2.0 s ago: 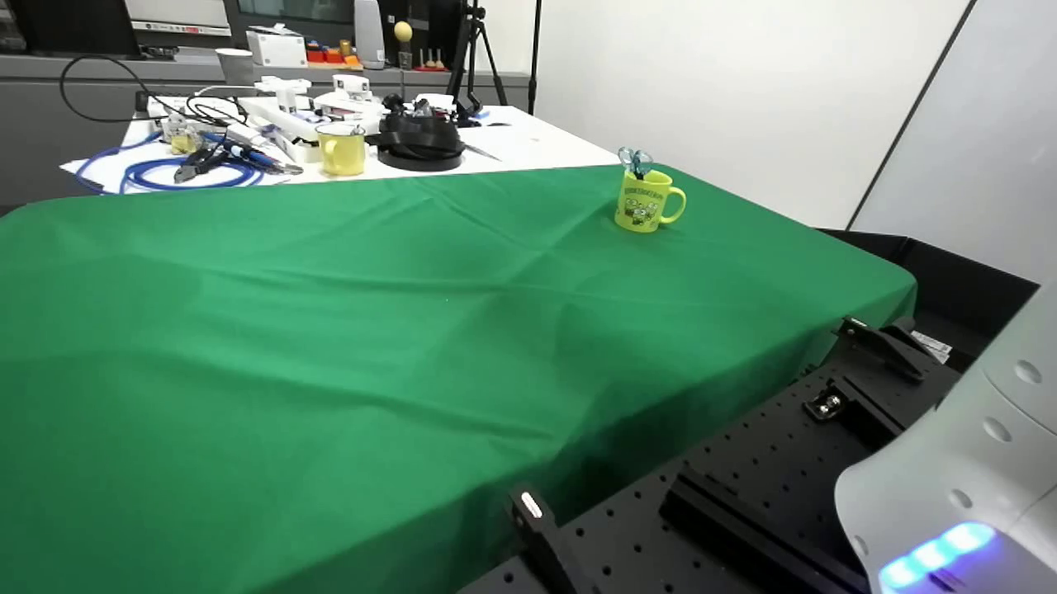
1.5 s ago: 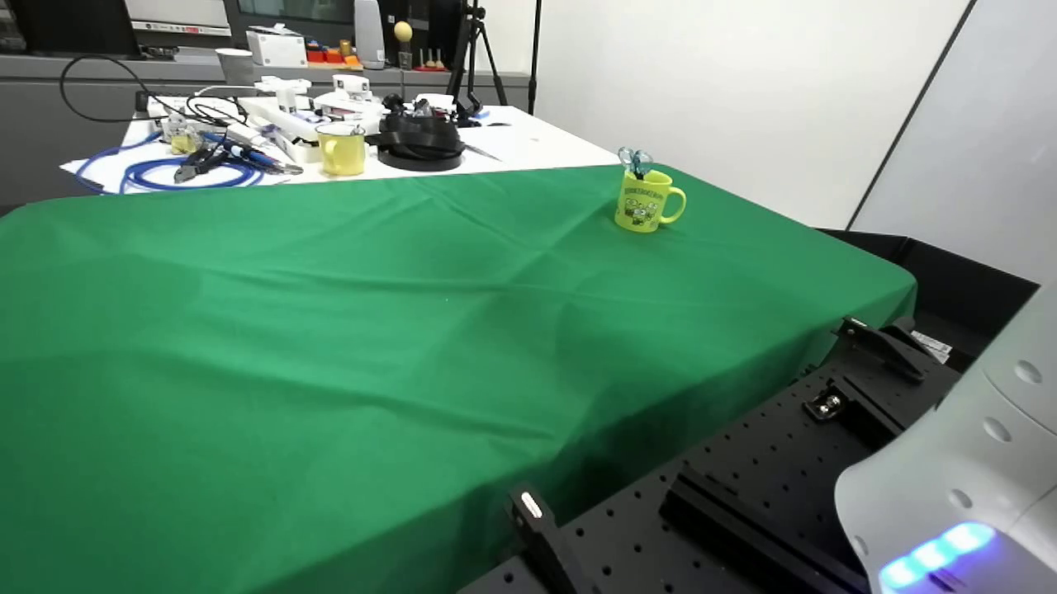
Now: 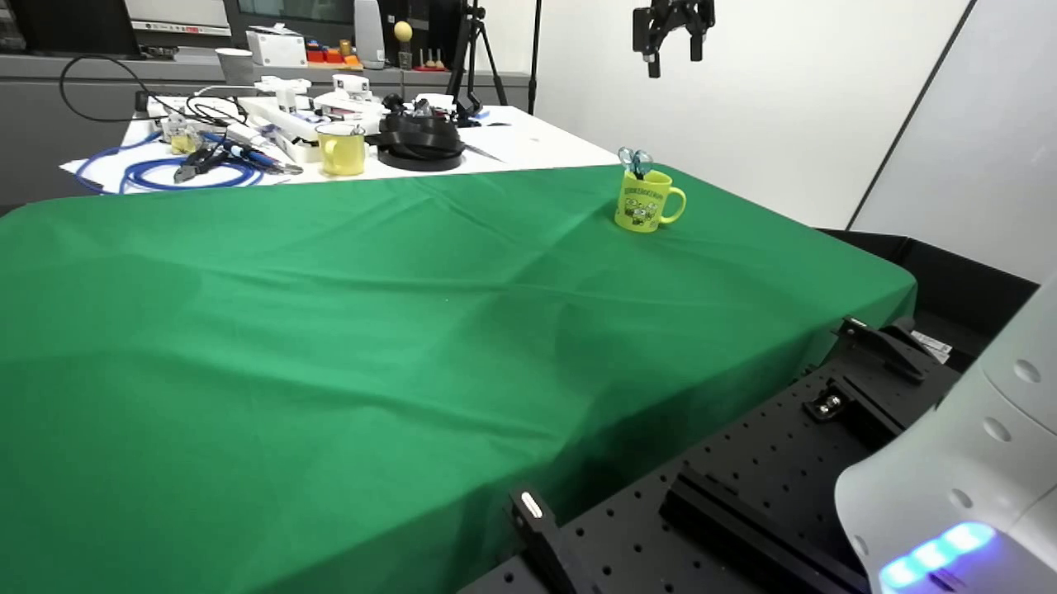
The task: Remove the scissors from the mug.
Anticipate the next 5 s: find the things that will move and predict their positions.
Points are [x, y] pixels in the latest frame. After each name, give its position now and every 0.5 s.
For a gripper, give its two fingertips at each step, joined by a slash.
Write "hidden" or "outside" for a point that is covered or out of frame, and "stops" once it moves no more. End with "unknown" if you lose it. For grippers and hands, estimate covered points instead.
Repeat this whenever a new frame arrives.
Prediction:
gripper: [696, 60]/[657, 76] [676, 69]/[638, 86] [661, 81]/[623, 99] [656, 92]/[621, 115] [664, 106]/[631, 131] [664, 118]/[633, 144] [658, 122]/[628, 148] [658, 123]/[633, 154] [660, 131]/[639, 162] [655, 147]/[645, 161] [656, 150]/[654, 154]

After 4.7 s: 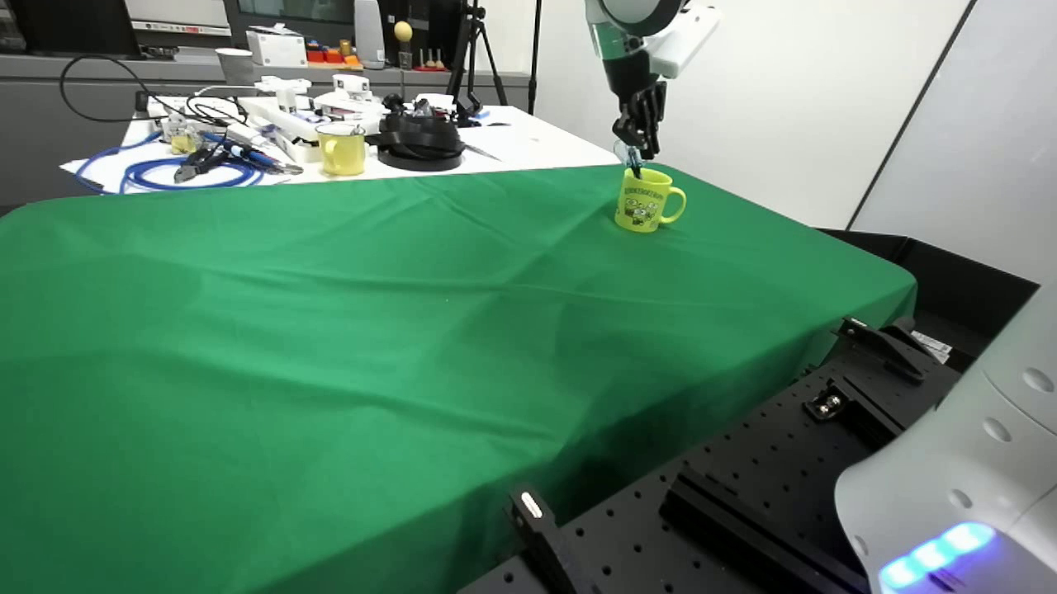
blue scissors: [637, 178] [642, 153] [646, 127] [638, 79] [596, 71] [549, 84] [533, 122] [536, 172] [542, 230] [544, 258] [549, 302]
gripper: [653, 152]/[649, 158] [659, 148]/[656, 150] [660, 100]/[657, 103] [660, 47]/[656, 49] [621, 39]/[617, 38] [577, 50]/[573, 46] [573, 84]/[569, 78] [575, 135]/[573, 129] [579, 191]/[577, 186] [576, 215]/[574, 210] [587, 215]/[577, 194]

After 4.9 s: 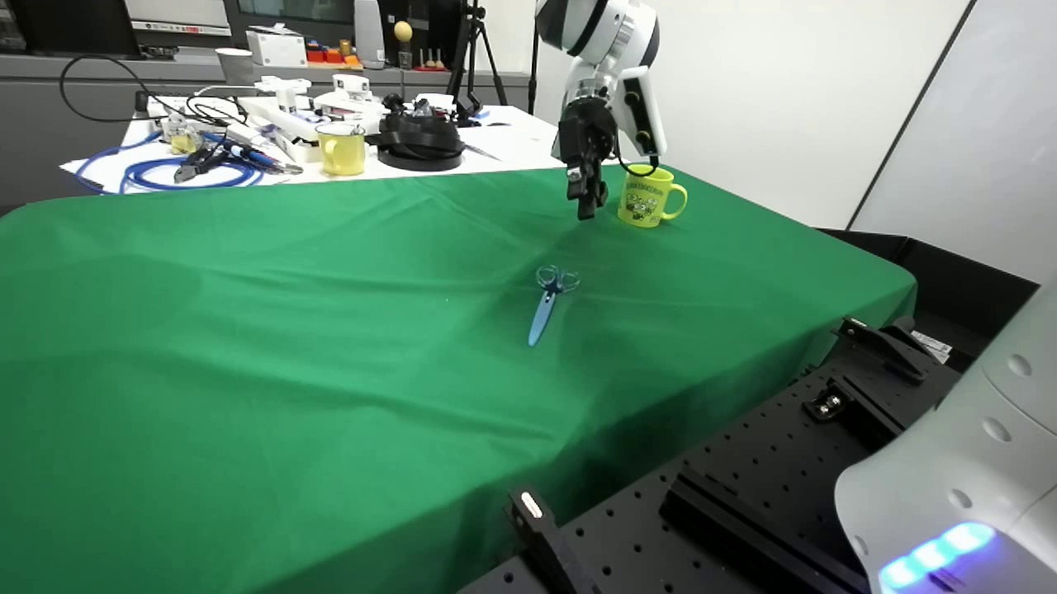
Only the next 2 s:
gripper: [586, 219]/[578, 202] [585, 168]/[569, 125] [583, 119]/[564, 81] [564, 106]/[536, 88] [565, 104]/[530, 103]

